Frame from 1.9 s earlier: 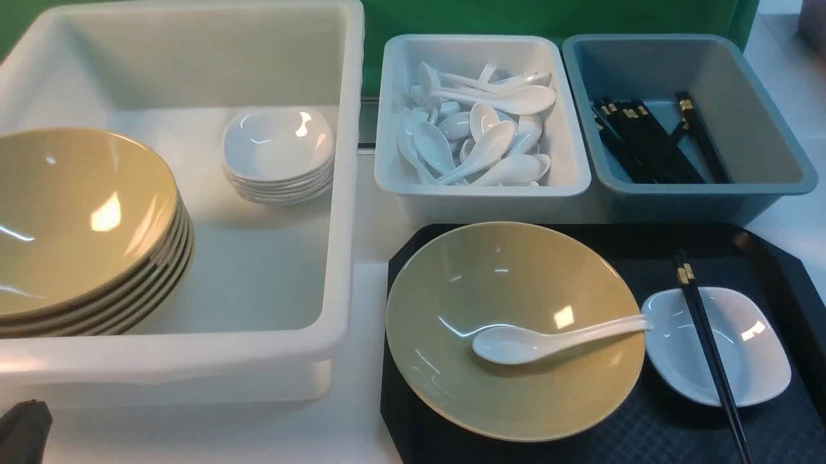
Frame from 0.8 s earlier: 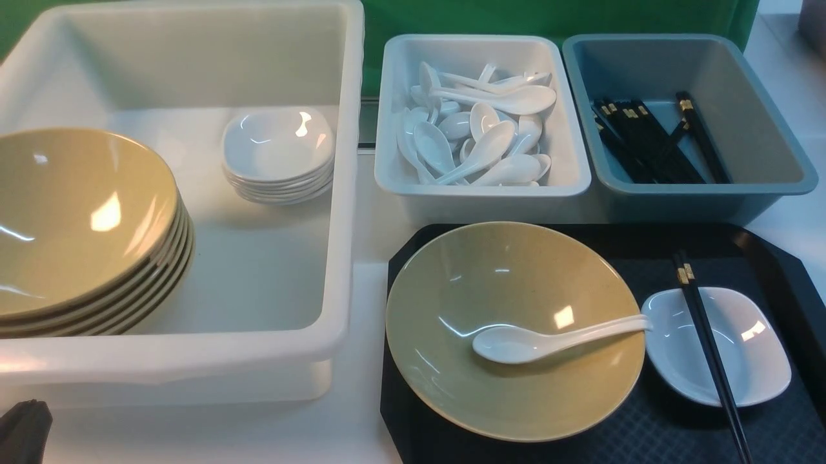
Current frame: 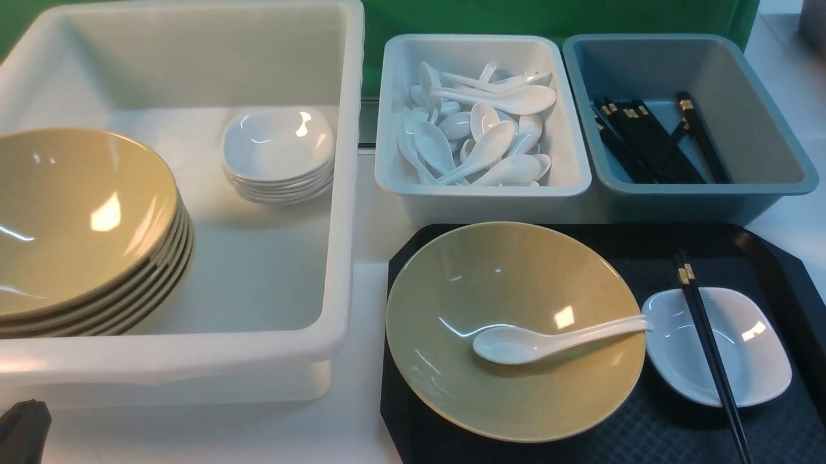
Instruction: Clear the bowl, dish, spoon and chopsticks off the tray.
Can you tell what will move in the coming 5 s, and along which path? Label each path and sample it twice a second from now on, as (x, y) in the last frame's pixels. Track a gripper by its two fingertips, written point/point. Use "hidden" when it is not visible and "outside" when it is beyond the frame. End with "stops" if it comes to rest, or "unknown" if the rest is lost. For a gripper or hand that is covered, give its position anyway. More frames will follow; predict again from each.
black chopsticks: (714, 358) (714, 358) (714, 358) (714, 358) (714, 358) (714, 358) (713, 350) (722, 320) (762, 154) (720, 131) (657, 143)
robot's left gripper: (34, 417)/(34, 417) (50, 379)/(50, 379) (50, 360)/(50, 360) (15, 232)/(15, 232) (259, 281)/(259, 281) (380, 357)/(380, 357) (372, 353)/(372, 353) (371, 354)/(371, 354) (374, 350)/(374, 350) (382, 340)/(382, 340) (362, 222)/(362, 222)
robot's right gripper: outside outside outside outside (802, 271)/(810, 269) (694, 316)/(745, 310) (675, 350)/(716, 345) (709, 350)/(723, 346) (753, 167)/(770, 162) (678, 31)/(692, 31) (652, 82)/(692, 77)

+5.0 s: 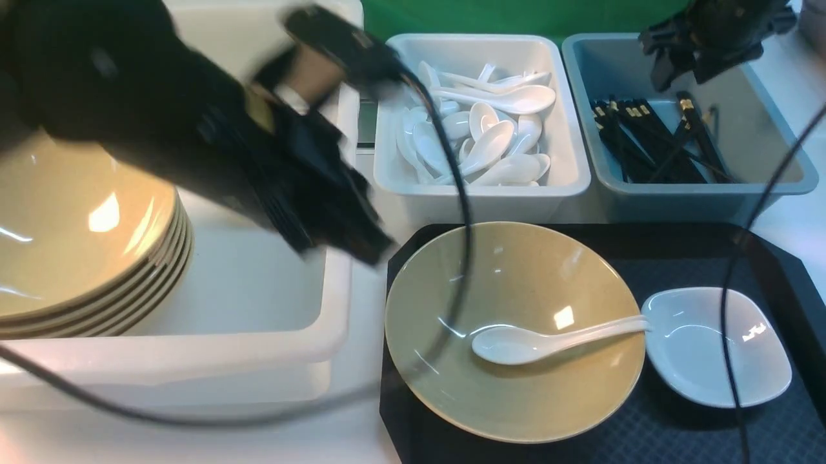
white soup spoon: (550, 340) (550, 340) (550, 340) (523, 281) (489, 206) (456, 131) hidden hidden hidden (454, 137) hidden
large tan bowl: (515, 331) (515, 331) (515, 331) (518, 330) (522, 329) (525, 327) (525, 327) (525, 327) (348, 209) (170, 90) (25, 165)
robot's left gripper: (362, 222)/(362, 222) (229, 260)/(229, 260) (262, 283)/(262, 283) (262, 282)/(262, 282) (269, 283)/(269, 283) (292, 238)/(293, 238) (432, 201)/(463, 233) (411, 241)/(448, 271) (448, 217)/(449, 218) (9, 42)/(11, 41) outside
robot's right gripper: (652, 82)/(692, 77) (574, 271)/(593, 232) (556, 365)/(558, 323) (564, 322)/(566, 300) (485, 40)/(505, 28) (517, 42)/(573, 17) (695, 100)/(725, 79) (788, 230)/(811, 213) (756, 221)/(776, 205) (502, 148)/(504, 143) (417, 185)/(419, 179)

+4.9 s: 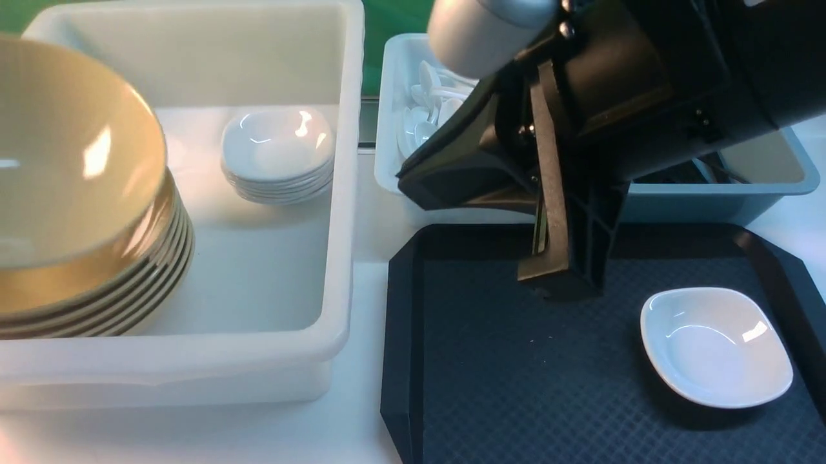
large tan bowl: (26, 152) (23, 215) (34, 213) stops
small white dish: (716, 347) (716, 347) (716, 347) (716, 347) (716, 347) (725, 353) (488, 221) (250, 88) (224, 84) (251, 112) (277, 139)
robot's left gripper: outside outside outside (405, 204)/(464, 231) (607, 278)/(659, 310) (666, 318)/(685, 331) (535, 103)/(537, 104) (173, 31)/(174, 31) (229, 83)/(230, 83) (235, 79)/(264, 93) (193, 1)/(238, 20)
robot's right gripper: (415, 186)/(417, 180) (422, 185)/(424, 179) (469, 164)/(471, 159) (754, 189)/(758, 185) outside outside outside (511, 217)/(514, 211) (542, 225)/(545, 220) (545, 250)/(548, 244) (554, 256)/(557, 251)

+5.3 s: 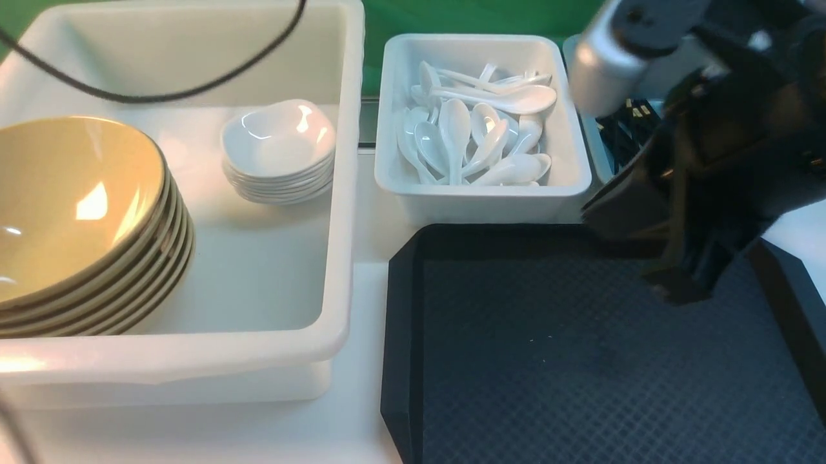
robot's left gripper: outside (9, 161)/(9, 161) outside outside outside outside outside outside outside (1, 367)/(2, 367) (43, 415)/(43, 415)
robot's right gripper: (600, 218)/(603, 213) (663, 273)/(667, 268) (739, 277)/(743, 269) (739, 281)/(744, 271) (757, 264)/(761, 260) outside outside stops

